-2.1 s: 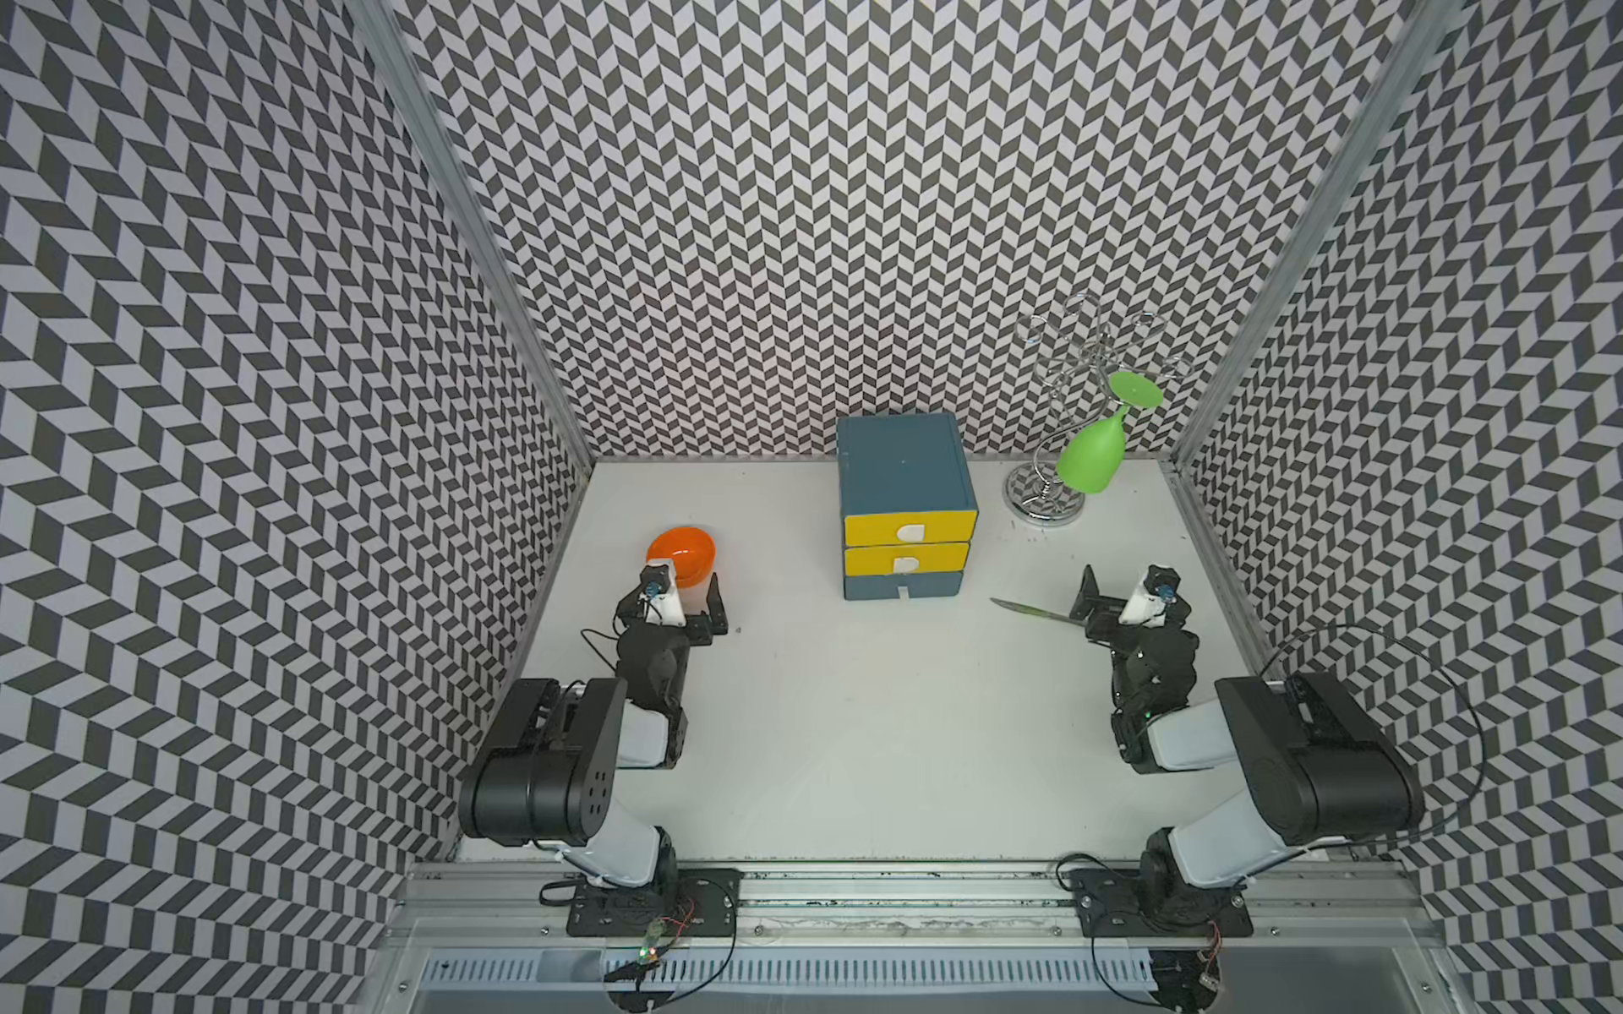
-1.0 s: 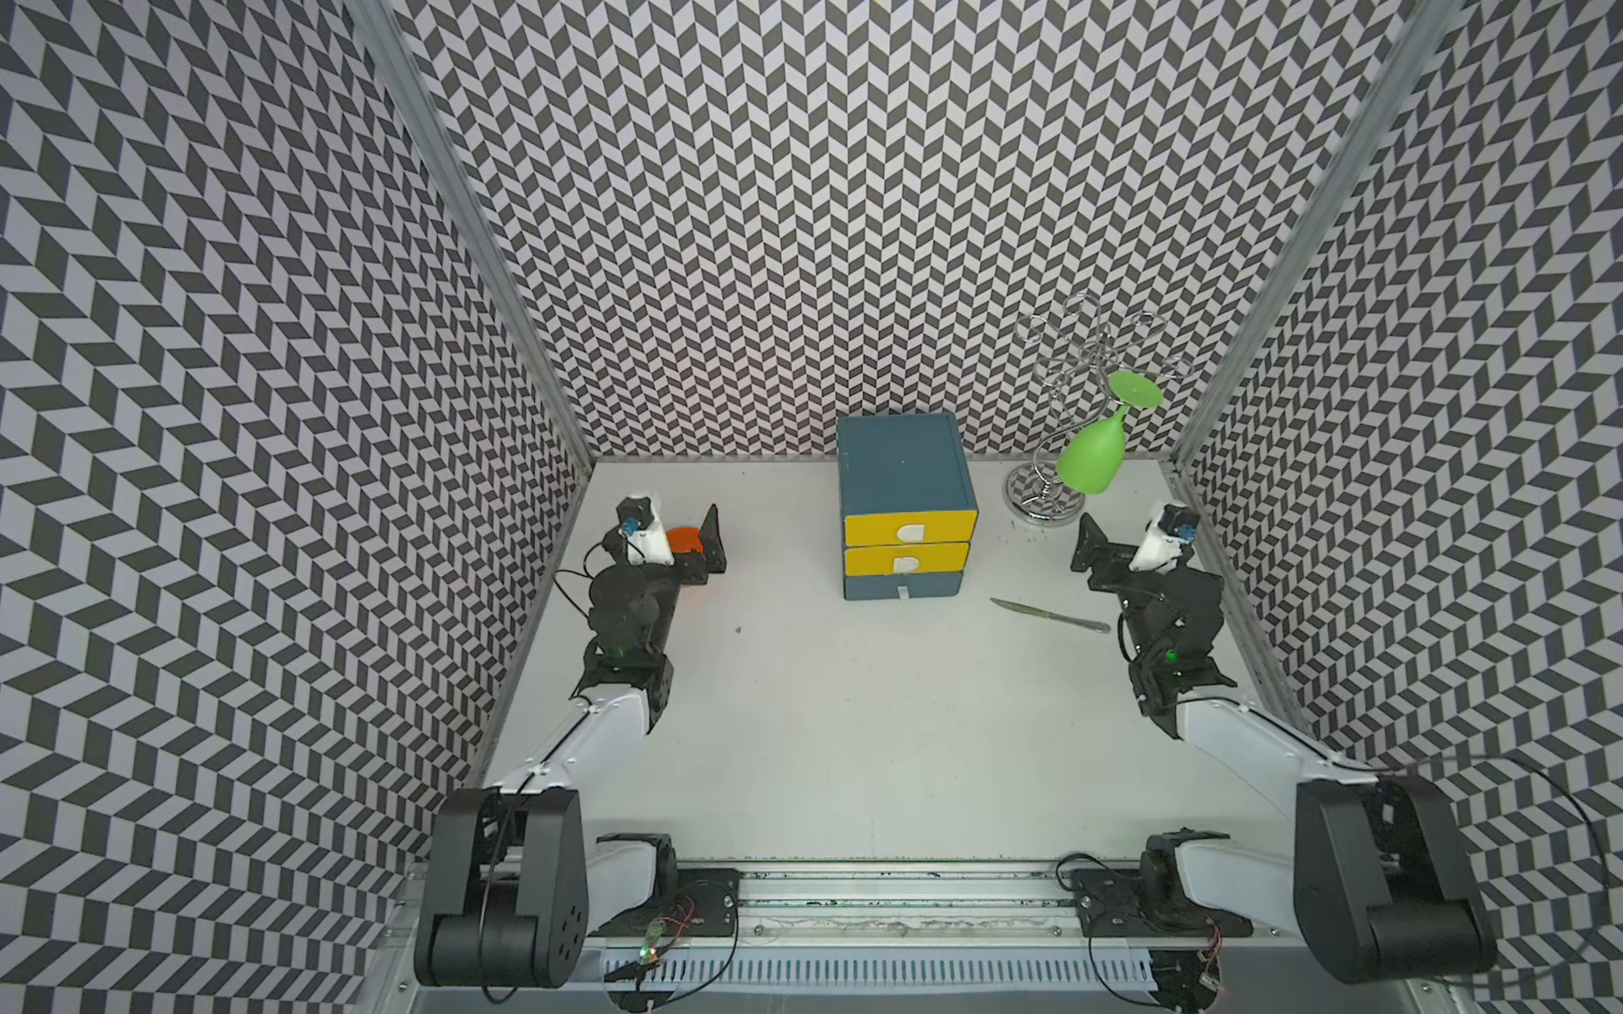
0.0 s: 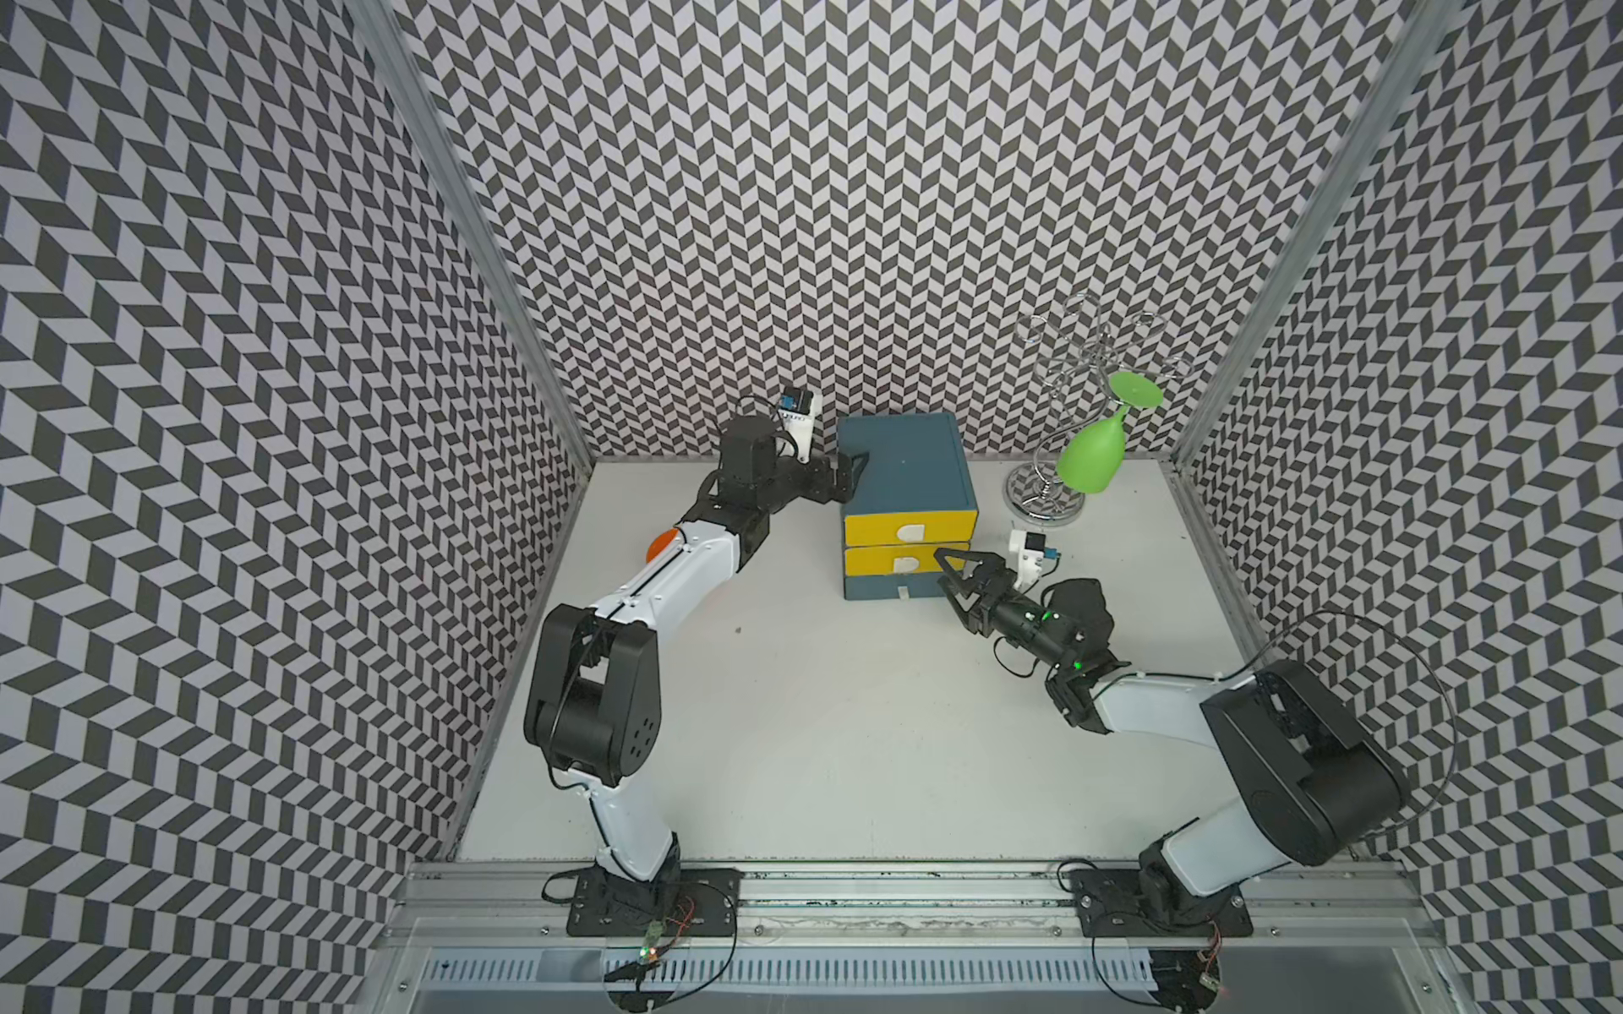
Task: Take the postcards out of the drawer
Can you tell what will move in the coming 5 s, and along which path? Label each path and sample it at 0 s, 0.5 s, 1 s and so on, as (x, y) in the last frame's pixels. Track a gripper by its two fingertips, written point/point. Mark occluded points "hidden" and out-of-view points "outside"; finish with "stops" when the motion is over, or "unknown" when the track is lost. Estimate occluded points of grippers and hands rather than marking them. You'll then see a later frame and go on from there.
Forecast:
yellow drawer: (905, 487) (905, 487) (905, 487) (905, 487) (905, 487) (905, 487) (905, 487) (908, 507) (911, 532) (913, 554) (914, 560)
robot's right gripper: (937, 552)/(939, 579) (910, 530)/(911, 559) (913, 531)/(913, 558) (913, 520)/(909, 548) (907, 517)/(903, 545) (913, 520)/(909, 542) (913, 522)/(911, 538) (913, 550)/(913, 566) (916, 589)/(915, 605) (921, 609)/(919, 624) (918, 618)/(917, 634)

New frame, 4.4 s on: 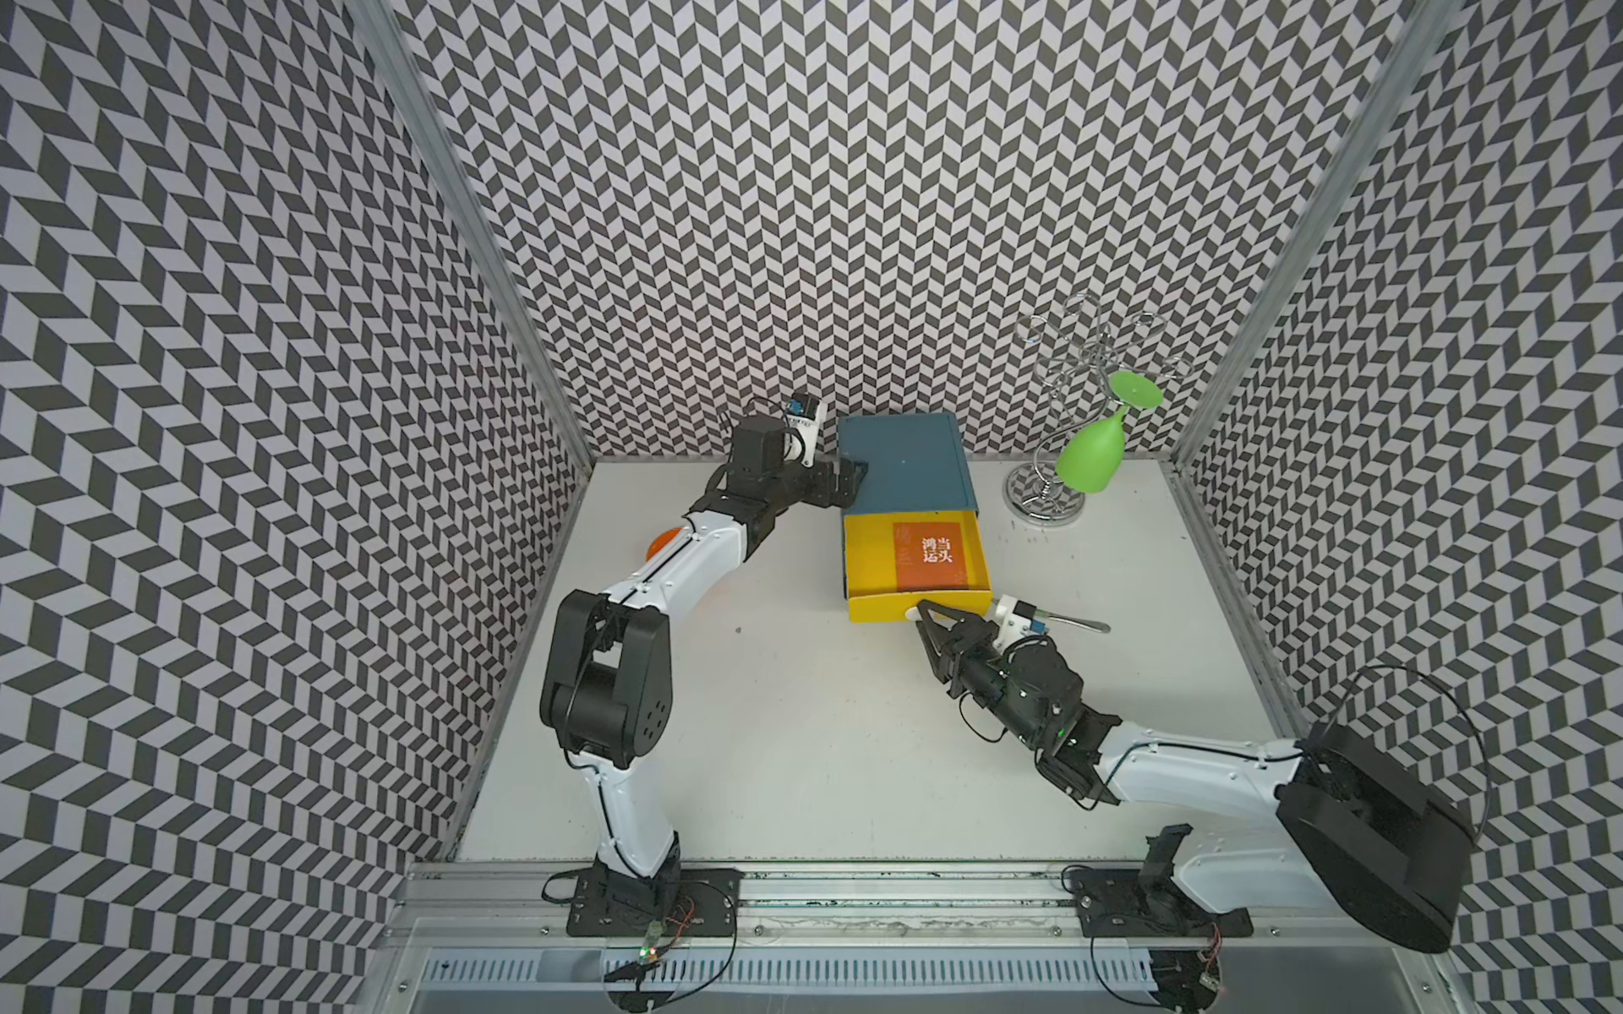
red postcard with white characters: (931, 553) (931, 560) (931, 567) (931, 572) (931, 574) stops
robot's left gripper: (815, 456)/(866, 467) (815, 456)/(865, 467) (814, 456)/(865, 467) (813, 455)/(864, 467) (812, 455)/(862, 467) (812, 456)/(862, 467) (801, 455)/(852, 464) (784, 406)/(836, 414) (852, 492)/(905, 504) (885, 537)/(943, 546) (883, 557)/(945, 560)
robot's right gripper: (919, 606)/(918, 622) (918, 617)/(917, 633) (920, 622)/(919, 638) (919, 627)/(919, 643) (919, 631)/(918, 647) (920, 636)/(921, 658) (931, 636)/(935, 660) (952, 648)/(962, 668) (983, 544)/(1009, 553) (955, 536)/(985, 535) (953, 552)/(982, 549)

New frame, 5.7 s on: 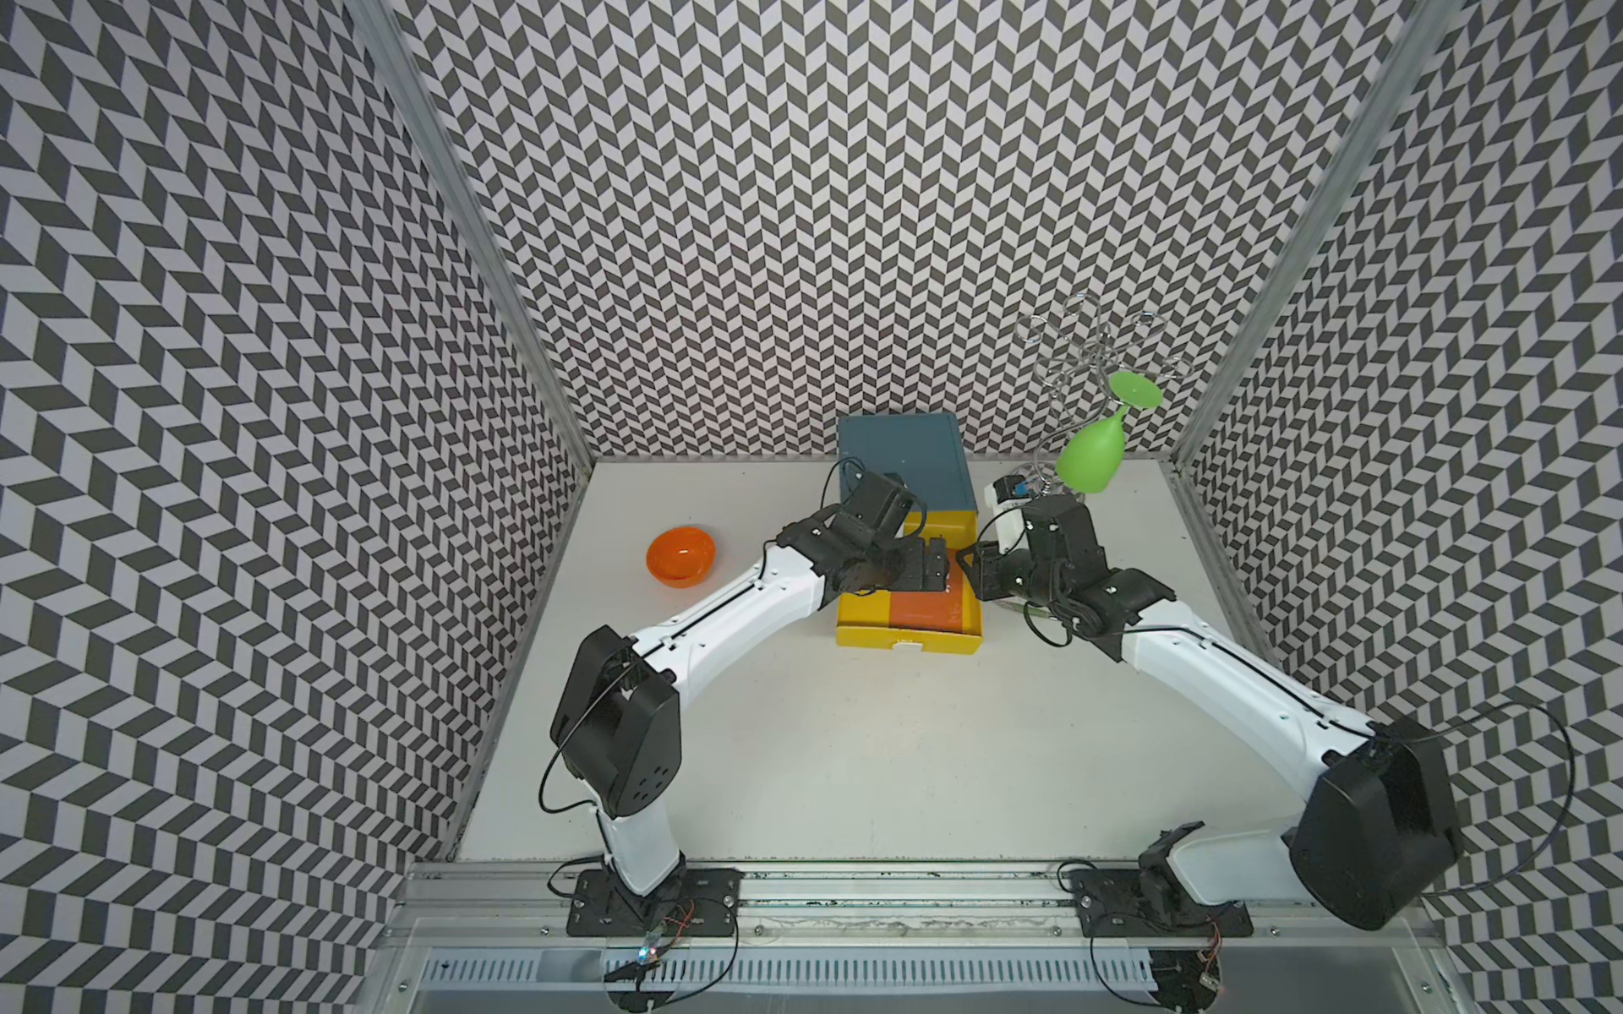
robot's left gripper: (884, 567)/(945, 566) (886, 568)/(948, 568) (891, 571)/(953, 571) (901, 577)/(963, 577) (907, 587)/(965, 579) (918, 590)/(971, 578) (900, 572)/(958, 560) stops

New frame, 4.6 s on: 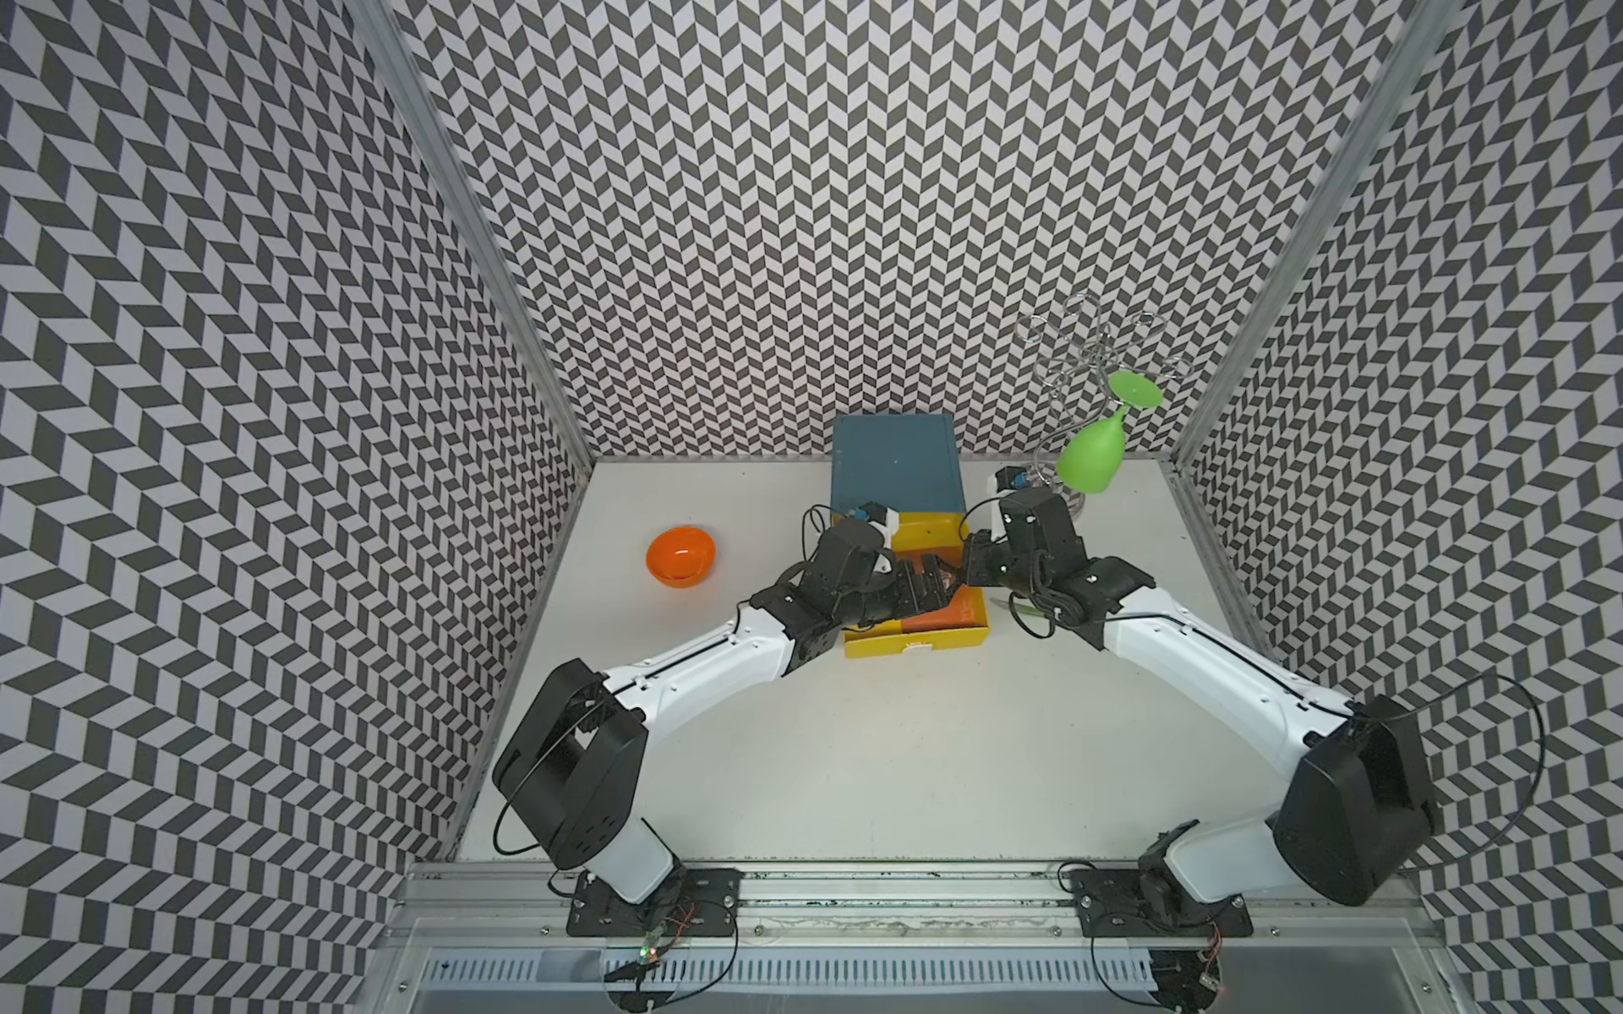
robot's left gripper: (912, 590)/(962, 576) (904, 569)/(957, 555) (851, 519)/(912, 508) (834, 534)/(896, 527) (816, 526)/(879, 523) (809, 495)/(870, 498) (816, 490)/(876, 498) (818, 490)/(878, 497) (820, 491)/(879, 498) (821, 492)/(880, 498) (820, 473)/(882, 478)
robot's right gripper: (964, 545)/(966, 545) (964, 545)/(967, 545) (962, 546)/(965, 547) (958, 551)/(962, 552) (961, 550)/(964, 551) (961, 548)/(964, 549) (960, 545)/(964, 546) (962, 540)/(965, 541) (962, 534)/(966, 534) (955, 525)/(968, 529) (949, 514)/(979, 523)

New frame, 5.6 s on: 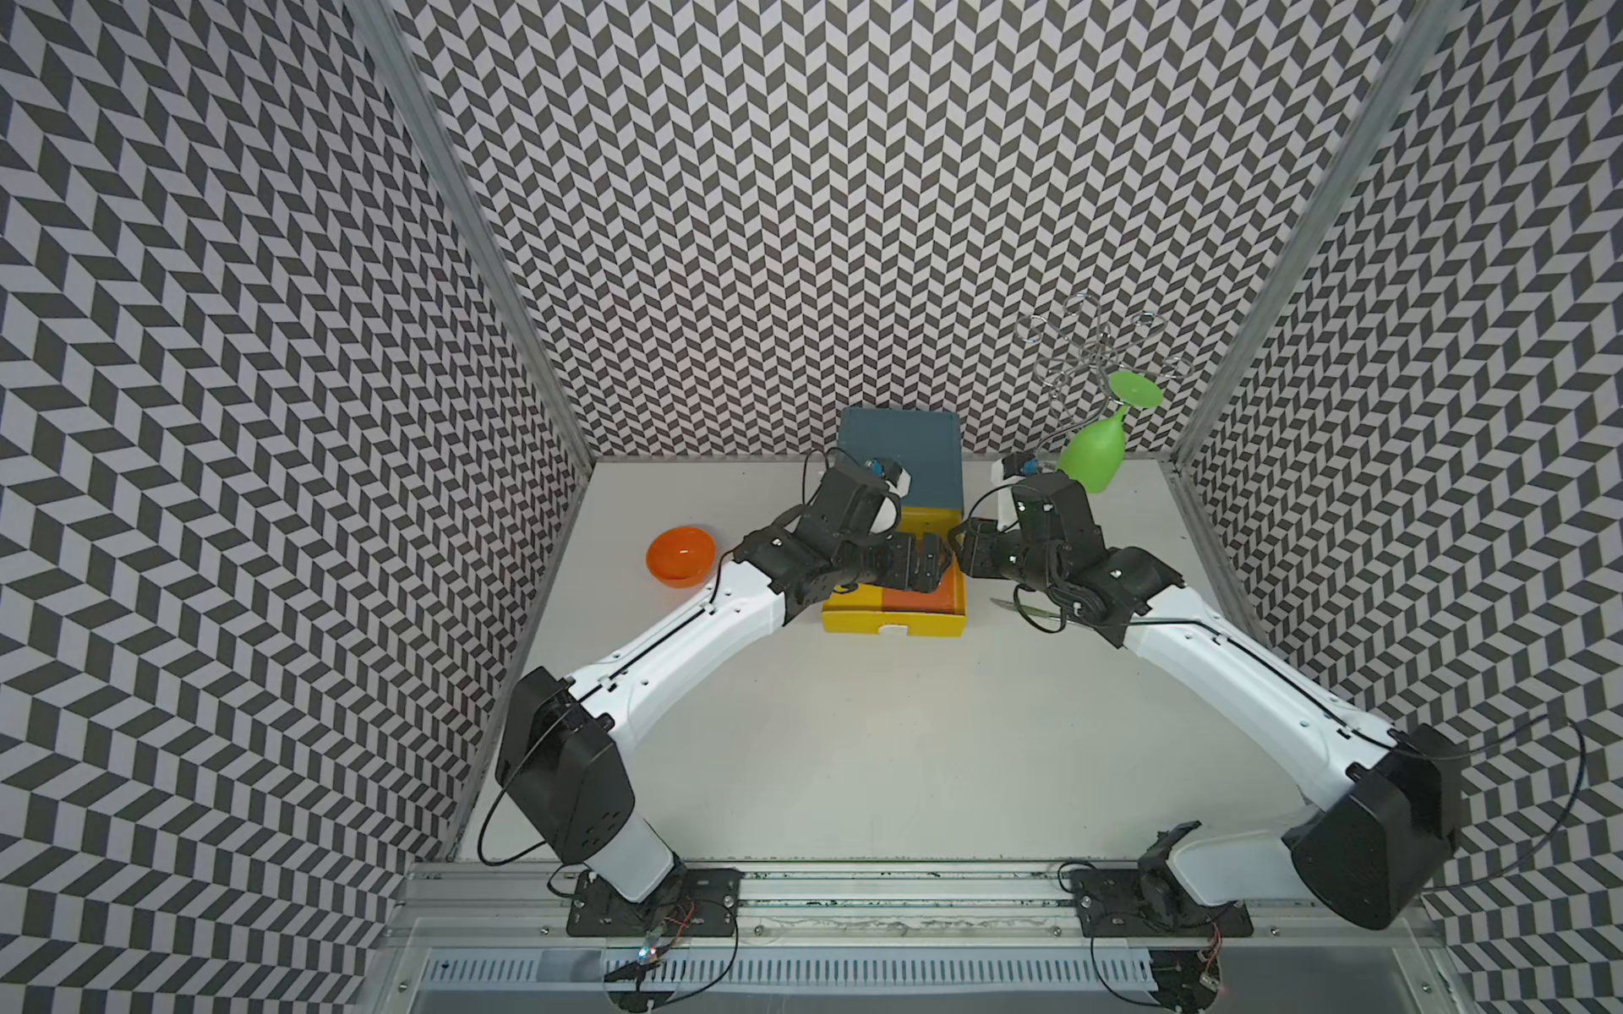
robot's right gripper: (952, 533)/(978, 535) (949, 556)/(968, 556) (949, 569)/(961, 569) stops

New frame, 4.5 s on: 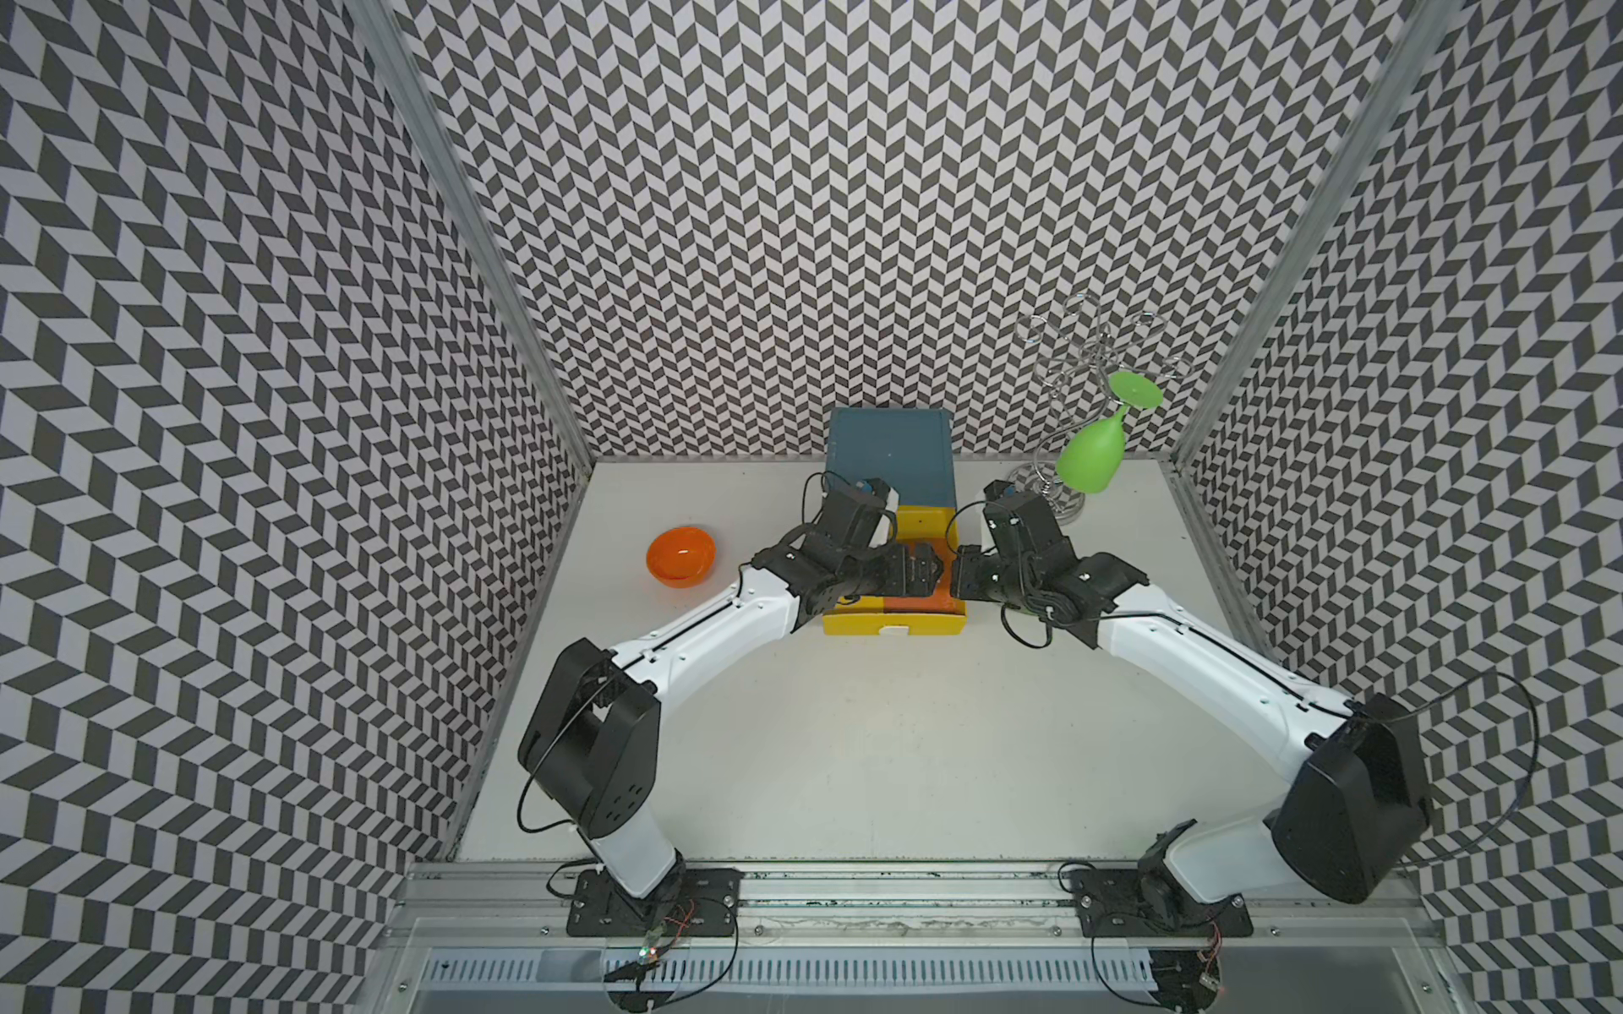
robot's left gripper: (884, 568)/(941, 568) (887, 570)/(938, 565) (900, 570)/(942, 562) (885, 544)/(937, 540) (879, 564)/(939, 569) (890, 569)/(945, 570) (895, 570)/(940, 563) (906, 572)/(943, 561) (902, 568)/(941, 556) (883, 538)/(936, 532) (872, 562)/(930, 560)

